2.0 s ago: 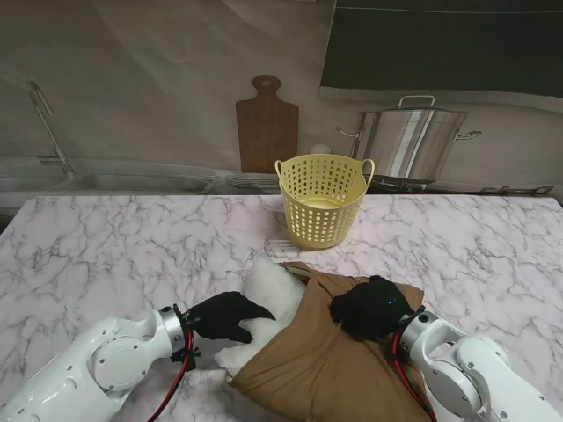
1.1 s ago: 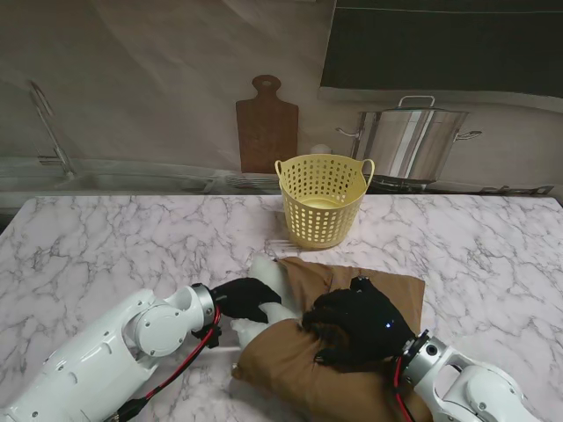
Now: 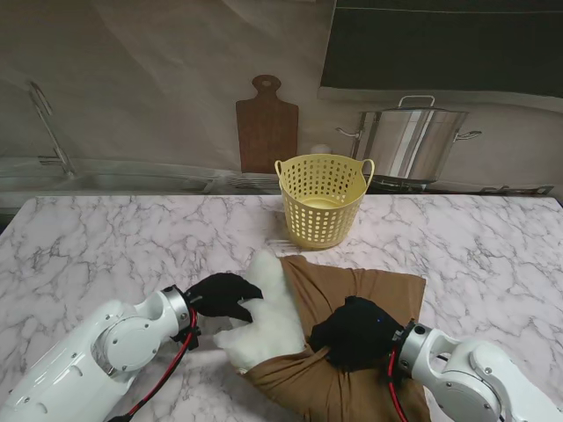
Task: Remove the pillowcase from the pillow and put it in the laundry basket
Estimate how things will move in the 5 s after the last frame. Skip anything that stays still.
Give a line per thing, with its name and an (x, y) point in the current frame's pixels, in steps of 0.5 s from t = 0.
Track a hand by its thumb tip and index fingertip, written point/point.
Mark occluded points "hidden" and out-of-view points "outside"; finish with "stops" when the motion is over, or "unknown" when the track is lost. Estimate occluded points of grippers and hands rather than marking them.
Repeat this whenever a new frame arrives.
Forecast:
brown pillowcase: (345, 345) (344, 342) (345, 341) (342, 341) (339, 341) (335, 338) (334, 338) (334, 339) (334, 341) (334, 345) (334, 349)
white pillow: (322, 338) (318, 333) (319, 329) (315, 330) (311, 331) (316, 331) (315, 331) (314, 331) (315, 332) (319, 334) (322, 337)
left hand: (251, 320)/(262, 297) (242, 313)/(246, 295) (241, 315)/(241, 294) (249, 329)/(262, 290) (256, 343)/(282, 286) (267, 325)/(290, 298) (270, 319)/(289, 300) (271, 315)/(286, 300) (265, 321)/(281, 296) (252, 335)/(274, 290) (240, 348)/(267, 284)
right hand: (327, 355)/(311, 345) (330, 358)/(316, 348) (335, 362)/(320, 350) (326, 360)/(310, 347) (318, 359)/(301, 343) (316, 353)/(303, 320) (317, 357)/(305, 324) (318, 364)/(307, 335) (319, 362)/(310, 335) (321, 355)/(313, 328) (322, 347)/(316, 321)

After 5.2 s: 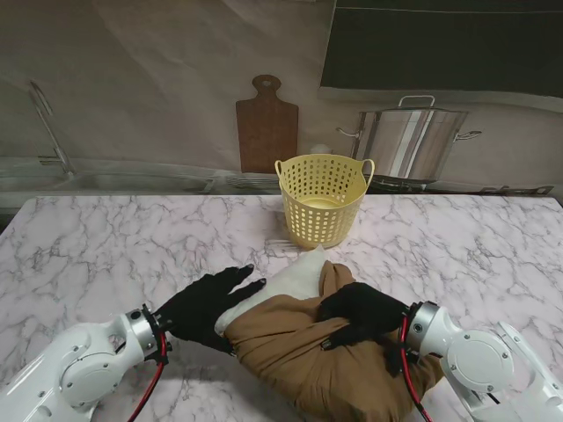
brown pillowcase: (334, 350) (333, 349) (325, 346) (310, 336) (304, 329) (302, 322) (301, 312) (297, 312) (297, 302) (288, 308) (284, 309)
white pillow: (324, 338) (325, 339) (319, 339) (306, 333) (300, 327) (298, 320) (297, 311) (294, 311) (292, 302) (281, 306) (276, 306)
left hand: (235, 353)/(265, 281) (239, 335)/(261, 287) (232, 312)/(247, 280) (217, 297)/(225, 264) (214, 292)/(218, 258) (214, 289)/(216, 256) (214, 287)/(213, 255) (216, 285)/(216, 255) (217, 292)/(214, 260) (202, 288)/(200, 254) (183, 277)/(184, 244)
right hand: (323, 345)/(318, 318) (318, 339)/(313, 312) (304, 329)/(299, 300) (322, 300)/(313, 257) (343, 356)/(332, 271) (351, 379)/(341, 286) (352, 347)/(343, 280) (323, 402)/(299, 301) (315, 327)/(291, 291) (317, 319)/(298, 291) (314, 312)/(301, 282)

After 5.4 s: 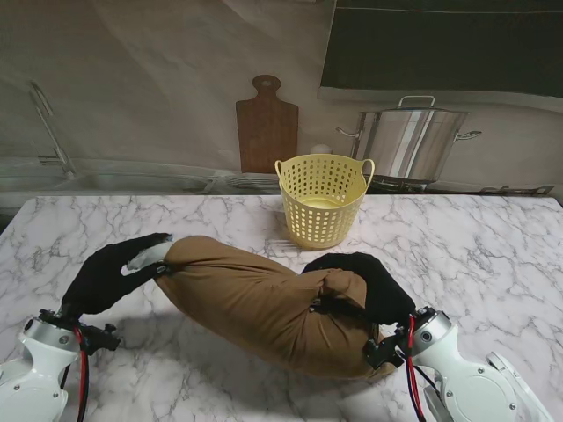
brown pillowcase: (281, 309) (280, 308) (281, 308) (285, 304) (289, 305) (290, 306) (274, 291) (274, 285) (272, 287) (282, 287) (304, 287)
white pillow: (271, 306) (269, 304) (272, 304) (276, 300) (281, 302) (283, 302) (264, 289) (265, 285) (264, 287) (269, 285) (283, 280)
left hand: (167, 268)/(172, 236) (151, 262)/(160, 231) (163, 269)/(173, 229) (178, 269)/(188, 215) (201, 283)/(208, 227) (211, 277)/(216, 235) (189, 267)/(189, 230) (191, 261)/(186, 227) (192, 261)/(187, 229) (181, 257)/(182, 230) (169, 249)/(172, 238)
right hand: (312, 306)/(303, 274) (317, 303)/(307, 273) (316, 302)/(306, 272) (315, 299)/(305, 269) (314, 298)/(303, 267) (307, 293)/(291, 264) (313, 272)/(296, 234) (311, 256)/(311, 194) (271, 257)/(259, 236) (310, 255)/(302, 242) (346, 260)/(336, 248)

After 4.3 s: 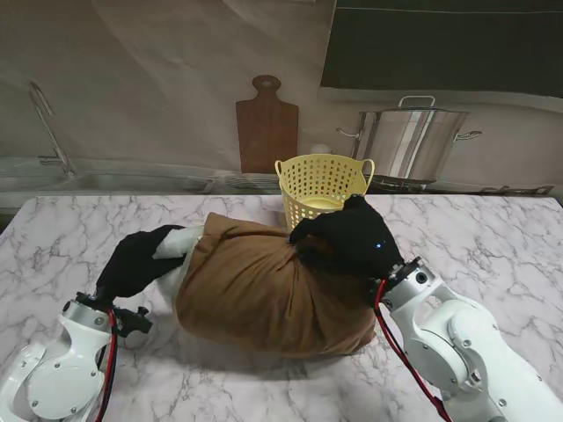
brown pillowcase: (274, 287) (296, 287) (304, 286) (296, 285) (292, 283) (292, 286) (291, 288) (285, 287) (296, 290) (311, 298) (312, 301)
white pillow: (264, 287) (278, 282) (282, 279) (277, 278) (276, 279) (278, 283) (278, 286) (277, 287) (281, 289) (289, 293) (288, 293)
left hand: (185, 259)/(186, 228) (173, 251)/(175, 235) (167, 242)/(164, 213) (193, 238)/(183, 173) (212, 237)/(210, 178) (216, 248)/(225, 196) (209, 252)/(223, 217) (206, 250)/(222, 218) (224, 249)/(229, 223) (236, 250)/(234, 228) (229, 244)/(226, 220)
right hand: (298, 253)/(290, 240) (334, 258)/(325, 246) (346, 260)/(336, 248) (331, 258)/(320, 247) (323, 258)/(313, 246) (320, 260)/(309, 248) (315, 261)/(304, 242) (280, 278)/(263, 224) (289, 272)/(276, 233) (319, 271)/(309, 250) (324, 272)/(315, 253)

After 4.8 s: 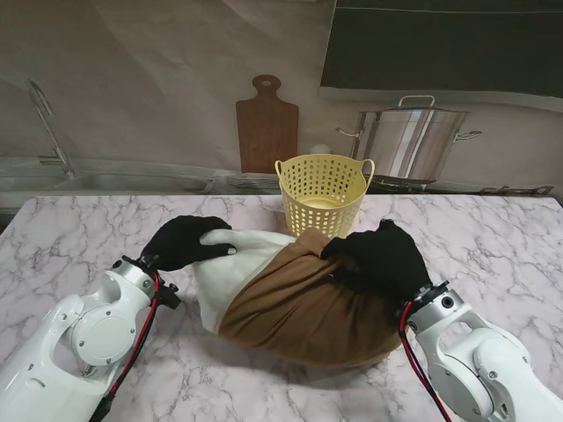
brown pillowcase: (317, 302) (306, 298) (295, 294) (289, 292) (289, 292) (289, 292) (296, 295) (311, 305) (308, 304) (289, 300) (266, 297)
white pillow: (292, 295) (282, 290) (271, 284) (267, 282) (269, 283) (271, 285) (276, 291) (288, 300) (283, 298) (265, 292) (242, 287)
left hand: (235, 251)/(231, 228) (221, 235)/(217, 207) (206, 219)/(202, 187) (205, 217)/(203, 179) (219, 232)/(223, 186) (232, 245)/(242, 193) (241, 252)/(244, 221) (247, 259)/(247, 234) (238, 252)/(236, 228) (216, 239)/(213, 216) (190, 225)/(186, 203)
right hand: (332, 275)/(322, 256) (313, 268)/(304, 250) (295, 261)/(287, 243) (285, 257)/(277, 240) (284, 258)/(276, 242) (284, 258)/(275, 243) (295, 261)/(286, 245) (327, 269)/(319, 253) (321, 268)/(313, 251) (297, 262)/(287, 246) (268, 256)/(257, 240)

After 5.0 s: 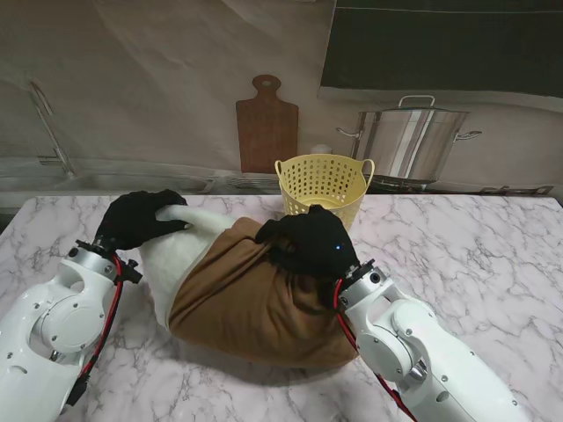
brown pillowcase: (266, 297) (266, 298) (266, 299) (272, 306) (278, 312) (288, 316) (298, 316) (305, 315) (324, 334) (334, 358) (294, 357)
white pillow: (242, 287) (242, 287) (243, 287) (248, 295) (253, 303) (258, 306) (255, 299) (247, 289) (273, 309) (297, 339) (257, 338)
left hand: (190, 225)/(186, 203) (202, 232)/(206, 191) (213, 239)/(223, 180) (222, 251)/(230, 207) (231, 262)/(237, 234) (231, 262)/(234, 237) (215, 257)/(213, 231) (190, 254)/(183, 227) (167, 253)/(162, 234) (156, 252)/(157, 238) (180, 245)/(184, 219)
right hand: (268, 256)/(257, 240) (268, 257)/(257, 242) (267, 258)/(257, 244) (280, 267)/(269, 253) (293, 276)/(281, 261) (312, 279)/(299, 265) (330, 282)/(317, 268) (342, 285)/(331, 273) (362, 290)/(352, 277) (367, 294)/(358, 281) (315, 294)/(305, 281)

